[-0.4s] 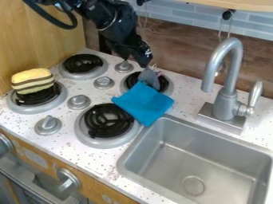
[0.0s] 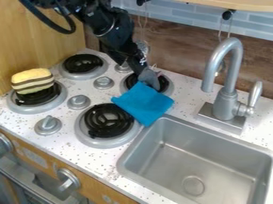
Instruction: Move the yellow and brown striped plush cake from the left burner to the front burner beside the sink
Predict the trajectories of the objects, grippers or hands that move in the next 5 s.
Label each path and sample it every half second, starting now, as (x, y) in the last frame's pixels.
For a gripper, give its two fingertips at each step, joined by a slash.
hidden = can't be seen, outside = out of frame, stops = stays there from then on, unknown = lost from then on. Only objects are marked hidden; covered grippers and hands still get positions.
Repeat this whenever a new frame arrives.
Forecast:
yellow and brown striped plush cake: (33, 81) (33, 81) (33, 81) (33, 81) (33, 81) (33, 81) (32, 81) (32, 81) (35, 78) (45, 69) (60, 84)
black robot gripper: (140, 75)/(121, 65) (102, 69)/(83, 58) (64, 64)/(45, 51) (33, 62)/(15, 49) (30, 76)/(14, 64) (28, 83)/(14, 72) (29, 90)/(15, 78) (28, 93)/(17, 83) (31, 91)/(22, 83) (39, 83)/(31, 77) (49, 101)/(41, 94)

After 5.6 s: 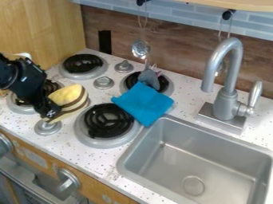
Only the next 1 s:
yellow and brown striped plush cake: (66, 103) (87, 102) (105, 106)
black robot gripper: (52, 119)/(45, 112) (76, 116)/(69, 110) (96, 119)/(88, 113)

